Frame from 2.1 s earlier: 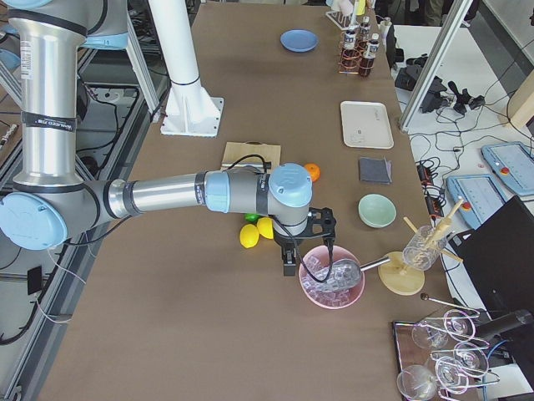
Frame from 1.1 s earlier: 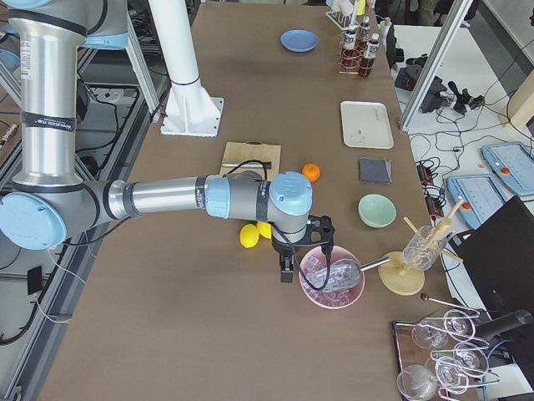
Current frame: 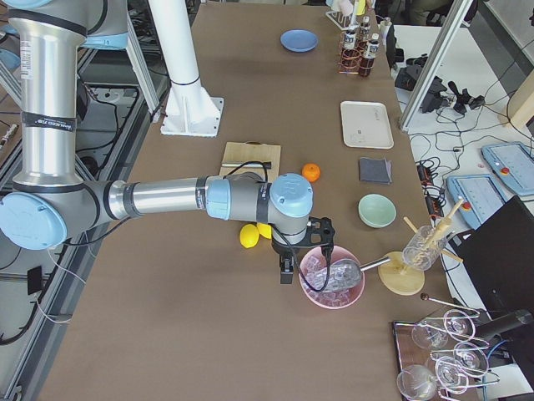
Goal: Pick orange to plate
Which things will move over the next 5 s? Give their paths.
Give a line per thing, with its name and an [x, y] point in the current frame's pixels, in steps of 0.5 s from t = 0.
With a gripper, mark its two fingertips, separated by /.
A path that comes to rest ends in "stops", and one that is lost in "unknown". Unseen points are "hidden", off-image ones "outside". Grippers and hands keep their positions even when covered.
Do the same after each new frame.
robot's left gripper: outside outside outside outside outside outside [303, 2]/[300, 7] [303, 14]/[300, 19] [299, 26]/[295, 30] [299, 33]/[296, 37] [298, 35]/[297, 36]
robot's right gripper: [286, 247]/[286, 278] [286, 247]/[286, 277] [286, 246]/[287, 276] [287, 245]/[288, 275] [288, 243]/[289, 273] [291, 240]/[293, 271] [313, 214]/[313, 241] [319, 193]/[317, 217] [323, 184]/[321, 207] [323, 182]/[322, 205] [325, 180]/[323, 203]

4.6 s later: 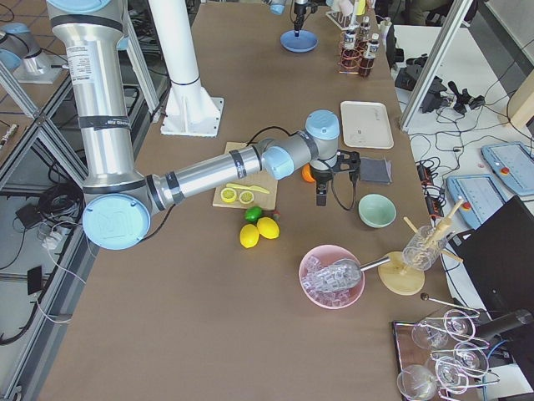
blue plate: [299, 40] [300, 38] [301, 37] [303, 35] [300, 56] [295, 79] [287, 101] [286, 113] [289, 116] [293, 118] [295, 120]
robot's left gripper: [299, 34]/[296, 37] [299, 34]/[298, 35] [302, 27]/[302, 28] [304, 27]/[304, 27] [299, 46]/[299, 46] [290, 73]/[291, 73] [279, 95]/[279, 95] [283, 107]/[284, 107] [289, 107]/[289, 107] [288, 104]/[291, 107] [288, 102]/[292, 106]
robot's right gripper: [323, 181]/[322, 204] [325, 179]/[324, 202] [325, 178]/[324, 201] [323, 175]/[322, 196] [317, 161]/[315, 179] [312, 153]/[311, 170] [310, 157]/[310, 174] [309, 159]/[308, 176] [308, 160]/[308, 177] [308, 160]/[308, 176] [312, 163]/[311, 179]

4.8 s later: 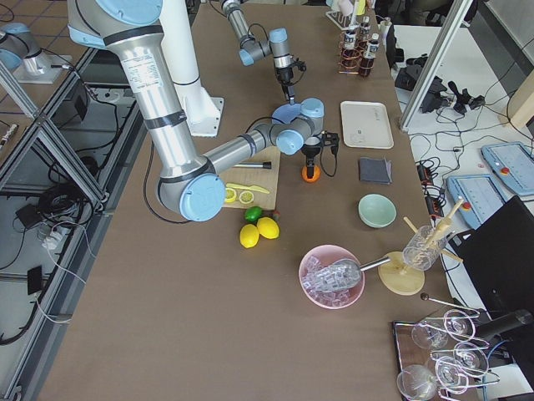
orange: [310, 172] [311, 167] [311, 163] [311, 150] [305, 126] [297, 118] stops
robot's left gripper: [288, 102]/[292, 106] [289, 101]/[293, 105] [292, 99]/[296, 103] [299, 92]/[301, 96] [311, 62]/[308, 68] [315, 31]/[312, 36] [318, 12]/[314, 18] [319, 7]/[315, 12] [319, 4]/[315, 8] outside outside
robot's right gripper: [310, 161]/[310, 177] [313, 165]/[313, 181] [312, 162]/[312, 175] [315, 143]/[314, 157] [306, 121]/[305, 134] [297, 112]/[296, 124] [299, 111]/[298, 122] [299, 116]/[298, 126] [300, 108]/[299, 121] [306, 101]/[304, 114] [315, 116]/[316, 132]

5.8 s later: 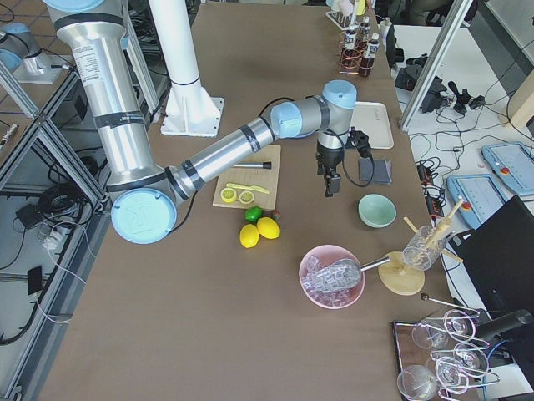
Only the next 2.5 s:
robot's right gripper: [320, 174]/[328, 195] [299, 219]/[307, 244] [281, 244]/[285, 272] [276, 252]/[278, 281] [276, 253]/[278, 283] [276, 257]/[277, 287]

